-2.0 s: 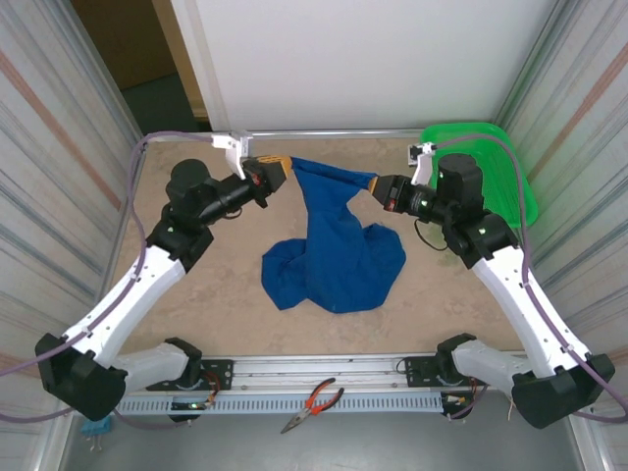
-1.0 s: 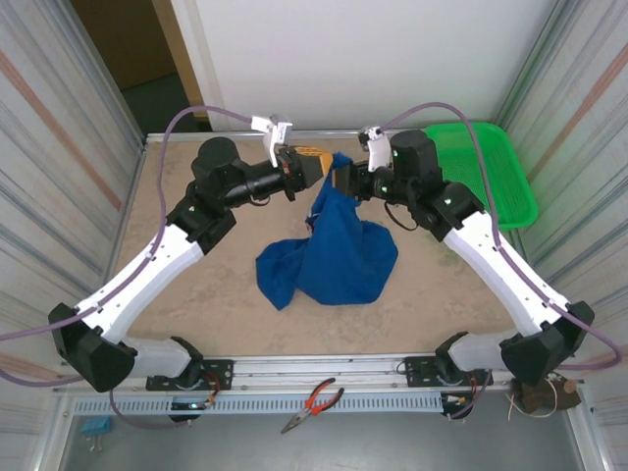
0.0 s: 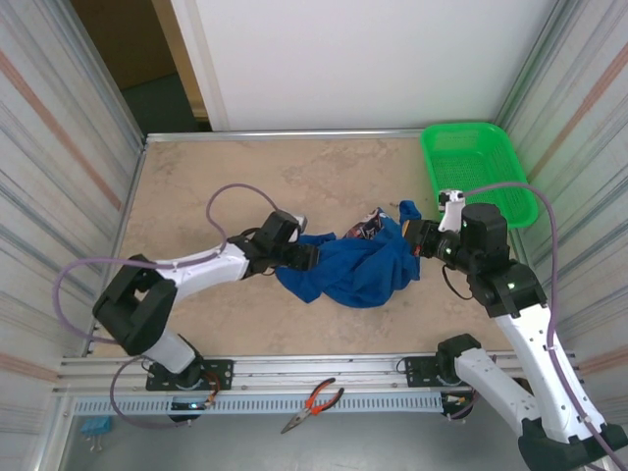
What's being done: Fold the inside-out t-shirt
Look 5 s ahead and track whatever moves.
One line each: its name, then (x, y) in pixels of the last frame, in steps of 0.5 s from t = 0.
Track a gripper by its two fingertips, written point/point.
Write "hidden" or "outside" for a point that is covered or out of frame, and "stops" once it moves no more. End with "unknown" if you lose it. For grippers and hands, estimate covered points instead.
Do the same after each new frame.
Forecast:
blue t-shirt: (357, 260) (349, 195) (341, 126) (363, 156) (334, 177) (338, 186) (329, 233) (322, 202) stops
robot's left gripper: (293, 251)/(313, 256) (260, 153)/(260, 153) (192, 74)/(192, 74) (202, 88)/(202, 88) (200, 124)/(200, 124) (196, 133)/(196, 133) (236, 152)/(236, 152) (222, 147)/(242, 141) (237, 237)/(260, 234) (239, 248)/(251, 248) (239, 226)/(239, 226)
robot's right gripper: (407, 224)/(407, 224) (447, 141)/(447, 141) (475, 77)/(476, 77) (472, 61)/(472, 61) (449, 97)/(449, 97) (449, 88)/(449, 88) (366, 117)/(366, 117) (359, 128)/(378, 137) (341, 219)/(363, 224) (347, 241)/(364, 244) (379, 245)/(379, 245)

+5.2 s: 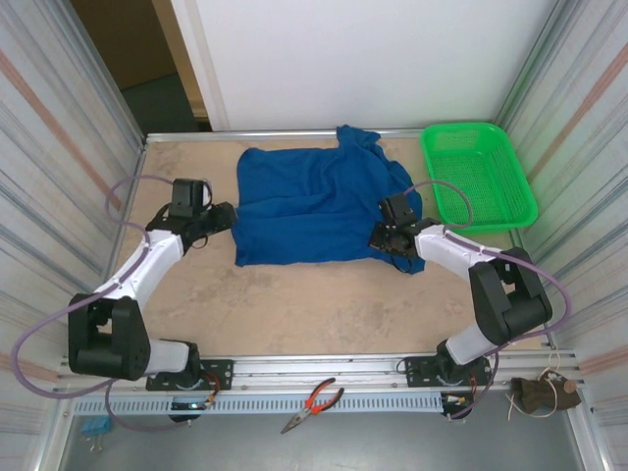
blue t-shirt: (326, 205) (326, 205) (327, 203) (328, 201) (326, 205) (326, 205) (333, 196) (337, 196) (334, 202) stops
robot's left gripper: (217, 220)/(232, 215) (242, 250)/(258, 249) (245, 251)/(246, 251) (227, 219)/(227, 219) (229, 240)/(239, 236) (233, 275)/(247, 272) (230, 231)/(230, 231) (238, 202)/(238, 202) (215, 239)/(225, 237) (251, 272)/(270, 272) (250, 275)/(268, 273)
robot's right gripper: (379, 241)/(379, 241) (377, 243)/(377, 243) (378, 243)/(378, 243) (383, 237)/(383, 237) (384, 237)/(384, 237) (384, 231)/(384, 231) (396, 209)/(396, 209) (399, 208)/(399, 208) (399, 217)/(399, 217) (398, 217)/(398, 217) (406, 204)/(406, 204)

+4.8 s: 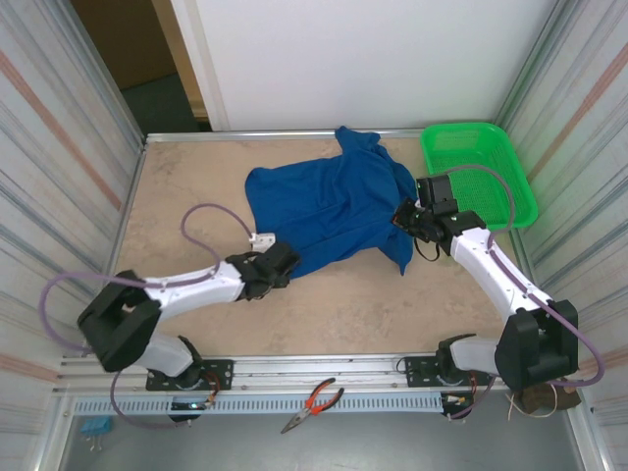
blue t-shirt: (333, 205) (338, 207) (344, 209) (346, 210) (358, 195) (348, 179) (324, 181) (355, 206) (356, 205) (357, 204) (354, 186)
robot's left gripper: (258, 270)/(280, 269) (227, 279)/(244, 276) (255, 271)/(276, 269) (297, 275)/(318, 272) (299, 268)/(299, 268) (251, 162)/(251, 162) (233, 138)/(234, 138) (240, 224)/(257, 220) (282, 236)/(304, 237) (294, 229)/(314, 229) (274, 199)/(274, 199)
robot's right gripper: (398, 217)/(398, 217) (418, 192)/(418, 192) (418, 191)/(418, 191) (415, 192)/(415, 192) (418, 183)/(418, 183) (428, 158)/(428, 158) (418, 165)/(418, 165) (410, 166)/(410, 166) (403, 157)/(403, 157) (403, 157)/(403, 157) (432, 144)/(432, 144)

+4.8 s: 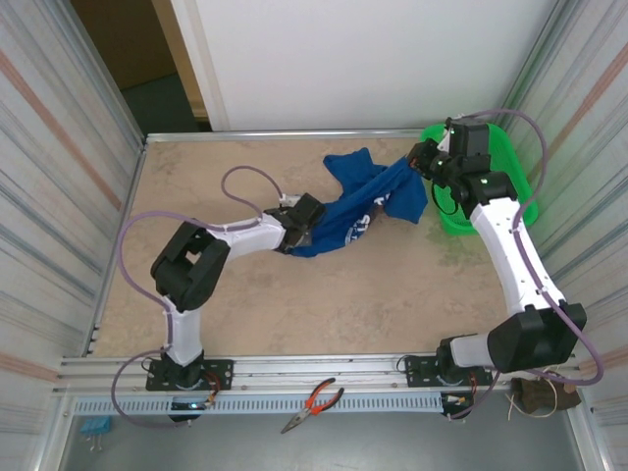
blue t-shirt: (357, 203) (350, 161) (345, 131) (340, 199) (339, 231) (339, 234) (333, 227) (329, 222) (329, 222) (329, 215) (321, 189)
robot's left gripper: (291, 233)/(291, 233) (243, 114)/(243, 114) (226, 58)/(226, 58) (242, 213)/(242, 213) (213, 238)/(213, 238) (213, 239)/(213, 239) (211, 237)/(211, 237) (216, 238)/(216, 238) (219, 238)/(219, 238) stops
robot's right gripper: (413, 153)/(413, 153) (449, 123)/(449, 123) (448, 92)/(448, 92) (370, 206)/(383, 212) (393, 260)/(411, 269) (377, 306)/(398, 309) (376, 313)/(376, 313) (368, 217)/(379, 224) (384, 237)/(401, 244) (381, 224)/(396, 230) (387, 233)/(387, 233)

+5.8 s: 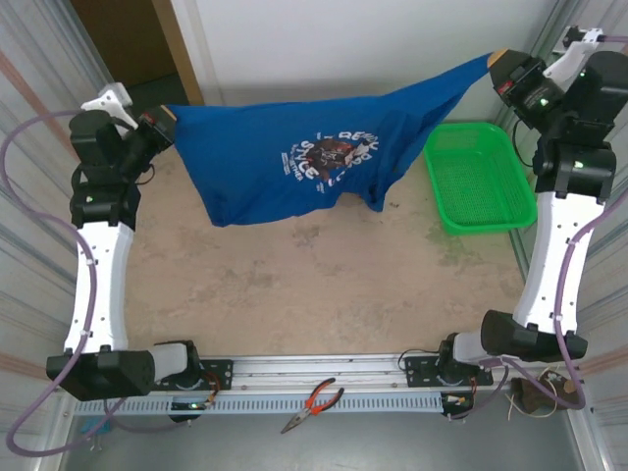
blue t-shirt: (309, 147) (327, 152) (328, 150) (324, 97) (331, 120) (328, 202) (321, 198) (317, 145) (327, 121) (330, 154) (324, 204)
robot's left gripper: (168, 112)/(168, 112) (157, 94)/(157, 94) (185, 70)/(185, 70) (172, 17)/(172, 17) (201, 134)/(201, 134) (207, 184)/(207, 184) (220, 235)/(220, 235) (206, 94)/(206, 94) (199, 70)/(199, 70) (223, 212)/(223, 212) (221, 250)/(221, 250)
robot's right gripper: (495, 57)/(495, 57) (531, 37)/(531, 37) (474, 29)/(474, 29) (487, 3)/(487, 3) (445, 135)/(445, 135) (435, 202)/(435, 202) (420, 264)/(420, 264) (427, 75)/(427, 75) (459, 58)/(459, 58) (411, 232)/(411, 232) (405, 285)/(405, 285)

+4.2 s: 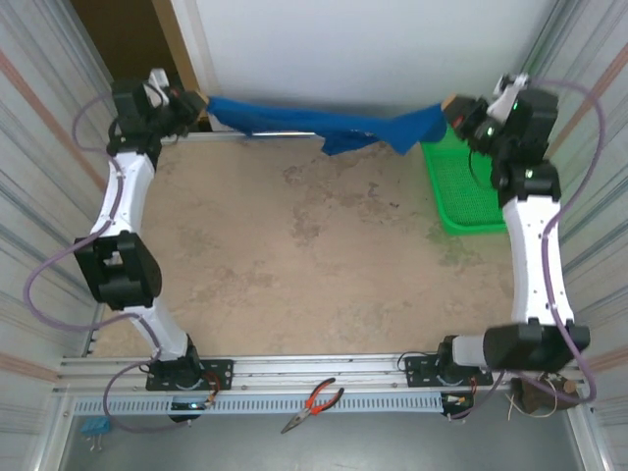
blue t-shirt: (334, 124) (327, 174) (323, 206) (322, 211) (323, 213) (323, 213) (323, 213) (324, 214) (325, 216) stops
robot's left gripper: (206, 100)/(206, 100) (223, 229)/(223, 229) (216, 250)/(217, 250) (200, 263)/(212, 253) (210, 281)/(220, 272) (211, 294)/(220, 286) (215, 284)/(216, 283) (208, 268)/(208, 268) (190, 243)/(198, 240) (216, 286)/(226, 278) (224, 299)/(234, 291)
robot's right gripper: (447, 103)/(447, 103) (405, 256)/(405, 256) (411, 286)/(411, 286) (424, 288)/(437, 299) (390, 265)/(404, 274) (371, 266)/(384, 274) (381, 273)/(393, 282) (392, 272)/(402, 283) (394, 272)/(404, 283) (399, 275)/(409, 286) (400, 276)/(410, 288)

